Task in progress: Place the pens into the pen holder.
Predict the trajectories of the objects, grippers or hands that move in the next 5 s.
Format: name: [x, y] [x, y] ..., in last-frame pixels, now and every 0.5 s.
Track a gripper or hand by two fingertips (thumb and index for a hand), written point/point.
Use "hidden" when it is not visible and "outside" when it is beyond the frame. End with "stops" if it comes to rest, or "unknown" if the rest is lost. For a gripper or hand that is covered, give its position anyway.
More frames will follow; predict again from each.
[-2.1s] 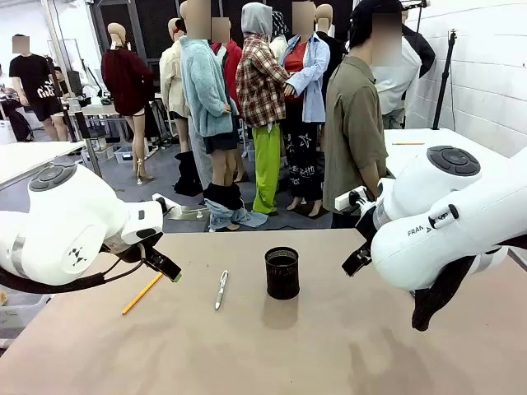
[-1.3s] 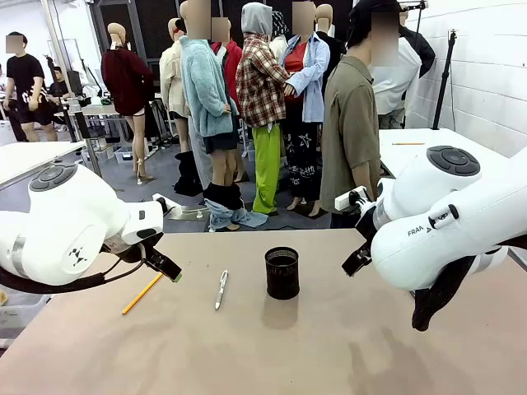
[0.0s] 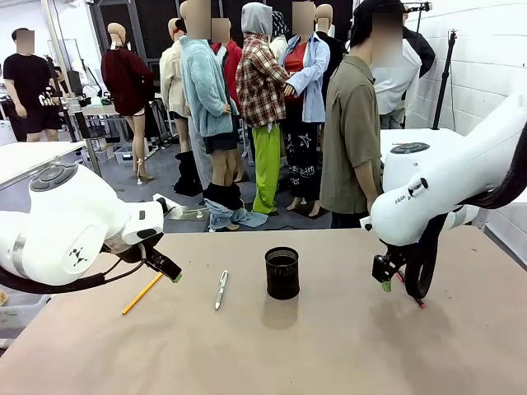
red and black marker: [411, 289] [411, 289] [410, 289] [403, 290] [366, 268] [329, 239] [296, 224] [281, 234] [276, 245] [278, 255] [279, 268]
hand on the left: [381, 217]/[377, 225] [381, 217]/[377, 225] [381, 216]/[377, 224] [380, 178]/[371, 188] outside outside outside outside outside [438, 155]/[447, 159] [436, 156]/[444, 159]
robot's right gripper: [416, 275]/[387, 289] [421, 287]/[391, 296] [413, 289]/[398, 294] [402, 291]/[397, 293] [367, 270]/[365, 273] [320, 237]/[319, 240] [284, 224]/[284, 227] [269, 233]/[270, 236] [271, 245]/[271, 248] [272, 253]/[272, 256] [274, 252]/[273, 258]

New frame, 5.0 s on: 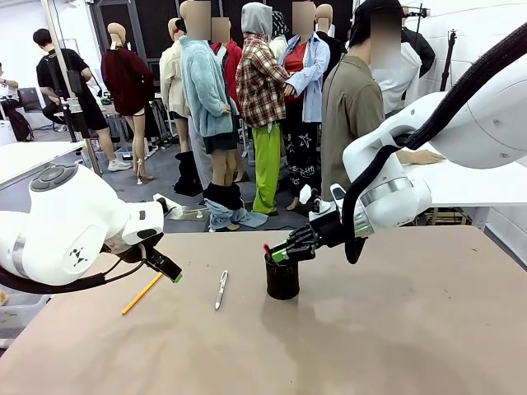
yellow pencil: hidden hidden [408, 144] [408, 144] [408, 144] hidden hidden [391, 145] [364, 149] [329, 165] [311, 177]
blue pen: [433, 160] hidden hidden hidden hidden hidden hidden hidden [364, 150] [328, 166] [310, 178]
hand on the left: [436, 156]/[444, 159] [419, 140]/[423, 144] [399, 129]/[401, 134] [411, 126]/[414, 132] [408, 138]/[413, 143] [405, 135]/[409, 141] [398, 134]/[402, 140] [393, 143]/[399, 147] [369, 147]/[371, 153] [332, 161]/[332, 170] [306, 174]/[306, 181]
hand on the right: outside outside outside outside outside outside [395, 133]/[403, 134] [394, 140]/[402, 145] [366, 145]/[373, 149] [331, 158]/[332, 168] [312, 174]/[315, 183]
robot's left gripper: [178, 278]/[153, 262] [178, 278]/[153, 262] [178, 278]/[153, 262] [178, 278]/[153, 262] [178, 278]/[153, 262] [157, 275]/[131, 263] [165, 277]/[140, 269] [158, 283]/[134, 274] [158, 288]/[141, 281] [152, 285]/[146, 283] [151, 285]/[149, 284]
robot's right gripper: [274, 252]/[273, 258] [291, 234]/[287, 247] [354, 218]/[345, 231] [422, 237]/[406, 248] [446, 246]/[427, 256] [441, 245]/[422, 256] stops

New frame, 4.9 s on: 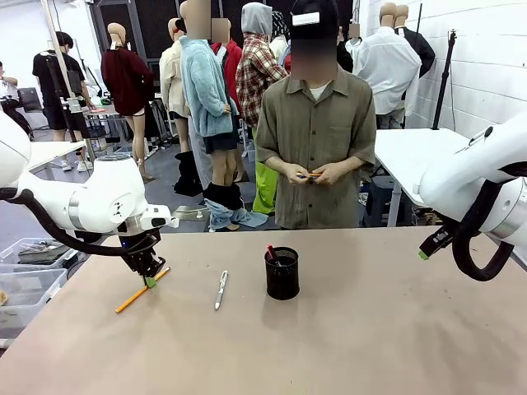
yellow pencil: [143, 290] [143, 291] [152, 280] [162, 273] [176, 263] [191, 253] [206, 247] [173, 247] [118, 248] [125, 238] [189, 213]
yellow pencil: [312, 175] [307, 184] [288, 191] [292, 192] [291, 190] [298, 192] [288, 198] [281, 226] [282, 257] [279, 264] [279, 264]
blue pen: [310, 176] [306, 186] [287, 193] [291, 194] [289, 192] [296, 194] [286, 200] [280, 229] [283, 263] [282, 272] [282, 272]
hand on the left: [307, 172]/[306, 179] [302, 182]/[304, 189] [280, 186]/[285, 193] [284, 188]/[289, 195] [282, 185]/[288, 193] [289, 185]/[294, 194] [281, 185]/[286, 196] [276, 216]/[283, 223] [277, 249]/[285, 246] [264, 232]/[269, 230] [265, 231]/[259, 241]
hand on the right: [313, 172]/[315, 181] [309, 181]/[311, 192] [339, 230]/[343, 240] [348, 236]/[351, 245] [351, 236]/[354, 245] [361, 236]/[364, 245] [366, 236]/[369, 245] [365, 236]/[369, 245] [363, 235]/[366, 244] [359, 235]/[362, 244] [353, 235]/[356, 244]
robot's left gripper: [151, 285]/[149, 284] [151, 286]/[149, 285] [159, 274]/[158, 273] [170, 266]/[169, 266] [183, 255]/[183, 255] [196, 245]/[195, 244] [211, 239]/[211, 238] [193, 240]/[193, 239] [104, 245]/[104, 244] [124, 237]/[124, 235] [193, 204]/[193, 202]

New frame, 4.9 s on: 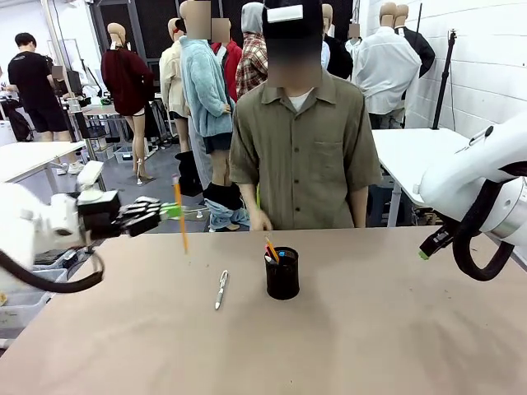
yellow pencil: [181, 215] [221, 208] [238, 209] [256, 210] [269, 214] [277, 223] [284, 229] [285, 239] [281, 251] [278, 261] [278, 261]
hand on the left: [270, 230]/[263, 239] [243, 236]/[239, 245] [248, 236]/[244, 245] [252, 235]/[249, 244] [257, 234]/[254, 243] [262, 232]/[259, 243] stops
hand on the right: [355, 235]/[358, 244] [343, 235]/[347, 244] [346, 235]/[350, 244] [349, 235]/[352, 244] [352, 234]/[355, 243] stops
robot's left gripper: [180, 212]/[180, 211] [221, 204]/[221, 202] [231, 205]/[231, 203] [264, 203]/[264, 202] [271, 210]/[271, 208] [278, 218]/[278, 216] [288, 227]/[288, 226] [289, 229]/[290, 225] [282, 227]/[285, 215] [242, 208]/[246, 191] [205, 203]/[201, 191]

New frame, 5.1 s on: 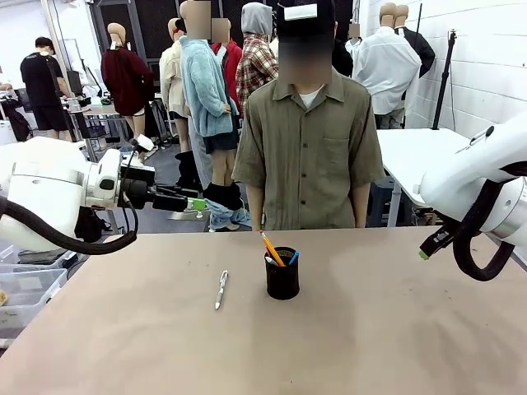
white pen with gray grip: [221, 290] [221, 290] [221, 290] [221, 290] [221, 290] [221, 290] [221, 290] [221, 285] [220, 274] [222, 258] [235, 228]
robot's left gripper: [204, 205]/[197, 196] [195, 223]/[178, 219] [208, 231]/[185, 232] [218, 259]/[192, 255] [230, 277]/[203, 270] [235, 287]/[209, 280] [234, 290]/[211, 283] [229, 288]/[219, 285] [225, 285]/[221, 284] [225, 254]/[222, 253] [242, 219]/[240, 219]

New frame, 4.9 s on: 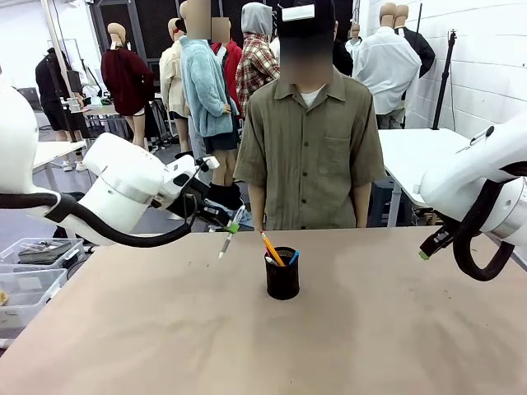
white pen with gray grip: [232, 231] [248, 214] [266, 206] [283, 209] [291, 225] [290, 233] [289, 253] [288, 266] [286, 269] stops
robot's left gripper: [238, 227]/[235, 226] [251, 213]/[250, 212] [269, 203]/[269, 201] [286, 205]/[286, 203] [295, 226]/[295, 224] [292, 232]/[293, 231] [291, 236]/[292, 234] [286, 232]/[289, 223] [255, 201]/[256, 190] [196, 213]/[192, 205] [152, 249]/[139, 243]

